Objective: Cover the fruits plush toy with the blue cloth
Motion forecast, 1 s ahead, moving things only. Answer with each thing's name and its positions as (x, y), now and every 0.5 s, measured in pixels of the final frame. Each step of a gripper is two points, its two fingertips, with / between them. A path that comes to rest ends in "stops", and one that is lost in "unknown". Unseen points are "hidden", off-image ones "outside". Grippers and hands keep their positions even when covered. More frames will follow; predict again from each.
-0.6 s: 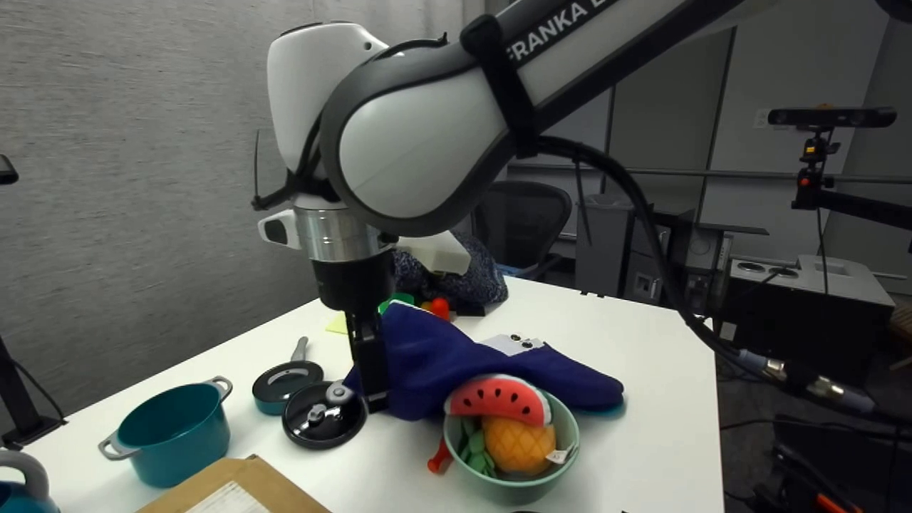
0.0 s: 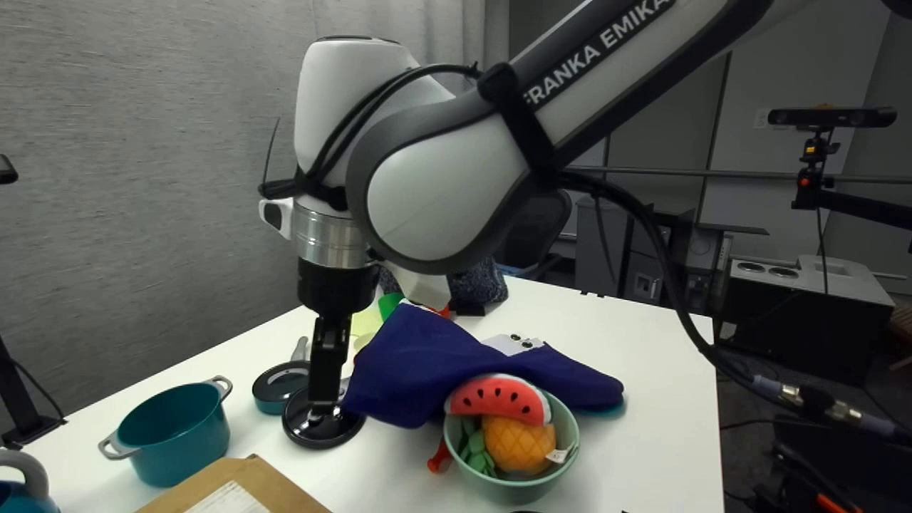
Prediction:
gripper: (335, 353)/(326, 409) (344, 341)/(317, 392) (392, 342)/(359, 394)

